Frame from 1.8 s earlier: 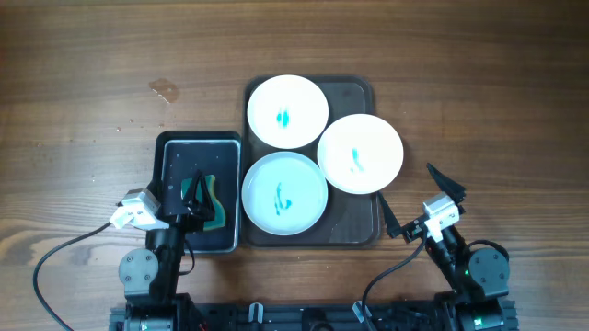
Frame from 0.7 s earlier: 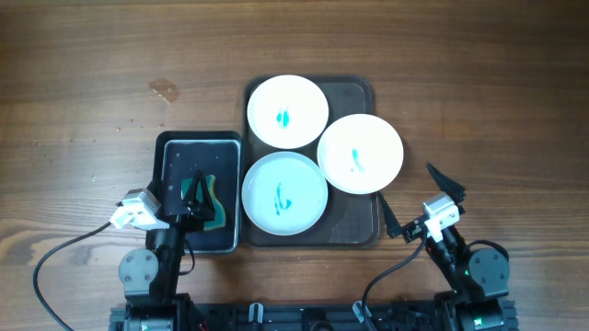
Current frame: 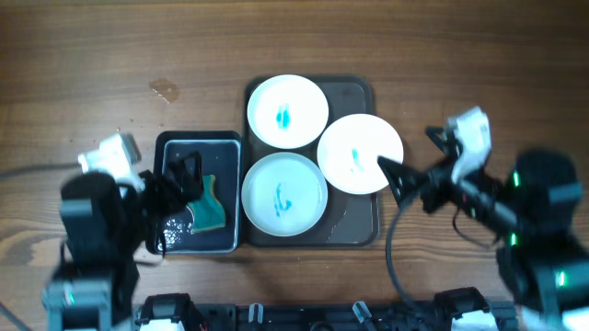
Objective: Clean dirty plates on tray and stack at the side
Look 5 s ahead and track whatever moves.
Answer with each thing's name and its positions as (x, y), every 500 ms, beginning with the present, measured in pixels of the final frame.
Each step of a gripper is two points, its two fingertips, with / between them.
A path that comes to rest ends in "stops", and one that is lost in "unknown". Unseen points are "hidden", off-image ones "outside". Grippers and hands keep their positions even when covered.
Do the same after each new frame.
pale blue plate: (284, 193) (284, 193) (284, 193) (286, 192) (289, 191) (289, 191) (289, 191) (290, 190) (293, 188) (287, 188) (294, 182)
white plate: (360, 154) (360, 154) (362, 150) (363, 147) (363, 144) (363, 144) (363, 144) (363, 143) (364, 141) (364, 140) (370, 136)
green and yellow sponge: (204, 203) (204, 203) (204, 203) (204, 203) (205, 205) (208, 209) (209, 199) (238, 184) (303, 188) (271, 193) (296, 189)
robot's left gripper: (152, 171)/(195, 154) (174, 196)/(209, 177) (161, 199)/(198, 180) (169, 205)/(203, 186) (202, 207)/(210, 202) (193, 208)/(214, 195) (205, 205)/(206, 205) (242, 161)/(242, 161) (304, 183)/(304, 183) (264, 190)/(264, 190) (291, 171)/(291, 171)
robot's right gripper: (379, 153)/(424, 125) (324, 179)/(353, 175) (314, 207)/(333, 204) (329, 186)/(330, 186) (328, 184)/(328, 184) (328, 184)/(328, 184) (328, 184)/(328, 184) (330, 182)/(331, 182) (331, 182)/(332, 182) (327, 184)/(327, 184) (337, 180)/(338, 180)

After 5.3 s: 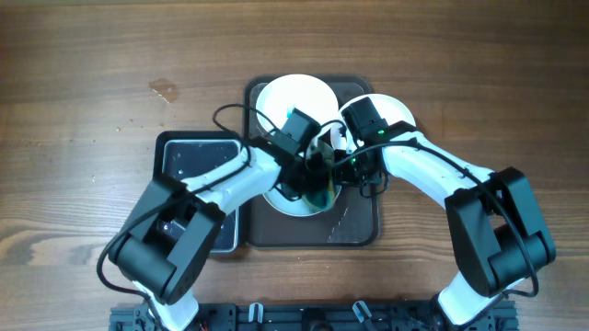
pale blue plate: (300, 177) (294, 179) (290, 182) (291, 186) (289, 188) (287, 185) (274, 168) (260, 153) (238, 145) (216, 136) (209, 136)
green and yellow sponge: (318, 186) (292, 183) (279, 182) (302, 187) (254, 192) (214, 187) (209, 191) (205, 194) hidden hidden (205, 194)
robot's left gripper: (325, 185)/(325, 185) (293, 194)/(293, 194) (281, 168)/(282, 168) (310, 186)/(310, 186) (256, 184)/(256, 184) (194, 179)/(194, 178) (174, 177)/(201, 159) (112, 163)/(147, 124) (104, 171)/(138, 130) stops
robot's right gripper: (338, 179)/(338, 179) (330, 184)/(331, 184) (330, 184)/(331, 184) (331, 185)/(332, 185) (329, 186)/(329, 186) (330, 187)/(331, 187) (342, 175)/(342, 175) (290, 141)/(290, 141) (248, 119)/(248, 119) (235, 119)/(235, 119) (228, 126)/(229, 126)

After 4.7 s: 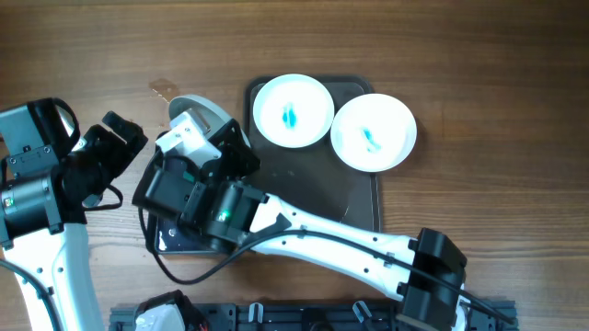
pale blue plate: (210, 135) (209, 137) (208, 136) (223, 121) (274, 107) (341, 122) (407, 137) (447, 146) stops
white plate: (374, 132) (374, 132) (374, 132) (374, 132) (374, 132) (374, 132) (374, 132) (365, 141) (343, 164) (322, 186) (316, 191)
robot's right gripper: (233, 121)/(233, 121) (229, 126)/(229, 125) (227, 123)/(227, 123) (227, 118)/(227, 118) (413, 44)/(413, 44) (542, 165)/(542, 165) (460, 170)/(471, 179) (419, 114)/(439, 118) (416, 140)/(416, 140) (368, 183)/(368, 183) (350, 184)/(366, 189)

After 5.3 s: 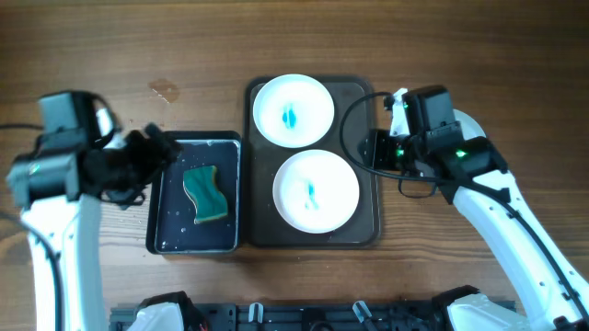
white plate: (316, 191) (316, 191) (316, 191) (316, 191) (316, 191) (315, 188) (314, 186) (315, 184) (316, 180) (311, 183) (303, 188)
green and yellow sponge: (205, 194) (207, 196) (209, 198) (206, 195) (205, 175) (257, 164) (299, 181) (310, 187) (330, 184) (312, 188) (280, 195)
robot's left gripper: (149, 181)/(182, 150) (212, 205)/(219, 201) (179, 193)/(215, 172) (204, 199)/(204, 199) (198, 169)/(198, 169) (243, 143)/(244, 143) (321, 190)/(322, 190) (287, 179)/(288, 179) (341, 183)/(341, 183) (319, 195)/(319, 195) (269, 193)/(269, 193)
robot's right gripper: (360, 146)/(377, 147) (362, 148)/(379, 149) (362, 151)/(379, 152) (370, 161)/(382, 162) (355, 176)/(366, 176) (352, 181)/(352, 181) (352, 181)/(352, 181) (350, 182)/(351, 182) (354, 181)/(354, 181) (343, 187)/(343, 187) (340, 187)/(340, 187)

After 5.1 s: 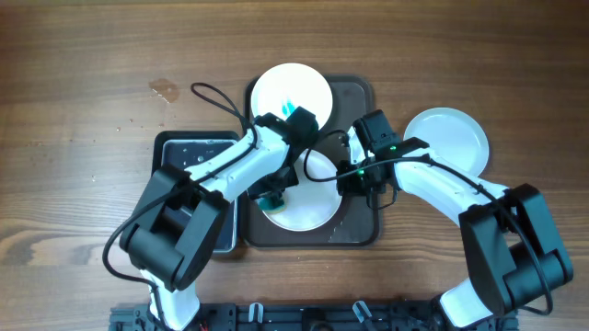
white plate: (301, 189) (306, 188) (312, 192) (275, 172) (239, 152) (202, 131) (205, 133) (208, 134) (226, 125) (265, 103) (371, 124)
green and yellow sponge: (271, 197) (241, 193) (197, 202) (195, 200) (194, 197) stops
robot's left gripper: (263, 190)/(264, 190) (202, 162)/(202, 161) (180, 201)/(201, 189) (109, 178)/(142, 138) (91, 186)/(119, 141) stops
robot's right gripper: (340, 187)/(340, 187) (343, 185)/(343, 185) (352, 190)/(353, 190) (308, 144)/(309, 144) (250, 114)/(250, 114) (231, 119)/(232, 119) (231, 126)/(232, 125) (234, 123)/(234, 123) (234, 123)/(234, 123) (293, 94)/(293, 93) (470, 103)/(471, 103)

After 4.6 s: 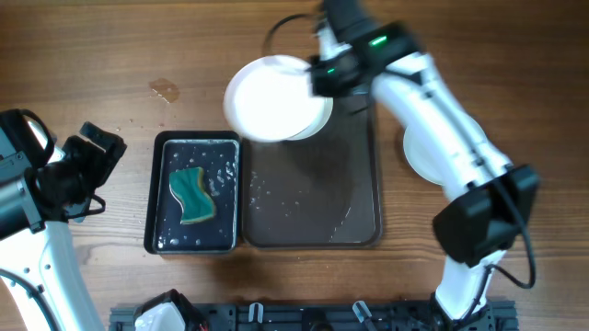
white plate: (273, 98) (395, 131) (446, 145) stops
white plate: (292, 101) (292, 101) (292, 101) (292, 101) (294, 103) (298, 131) (302, 158) (306, 186) stops
robot's left gripper: (91, 186)/(120, 141) (91, 186)/(120, 141) (92, 186)/(120, 141) (92, 186)/(120, 141) (92, 186)/(120, 141) (92, 186)/(120, 141) (112, 185)/(139, 149) (186, 199)/(203, 187) (200, 205)/(202, 204) (190, 190)/(200, 185) (177, 189)/(197, 180)
robot's right gripper: (324, 85)/(324, 85) (481, 125)/(481, 125) (474, 145)/(491, 161) (342, 96)/(363, 94) (330, 100)/(332, 100) (372, 122)/(372, 122) (341, 183)/(349, 183) (352, 143)/(369, 144) (354, 147)/(370, 148) (354, 149)/(371, 150) (355, 152)/(373, 153)

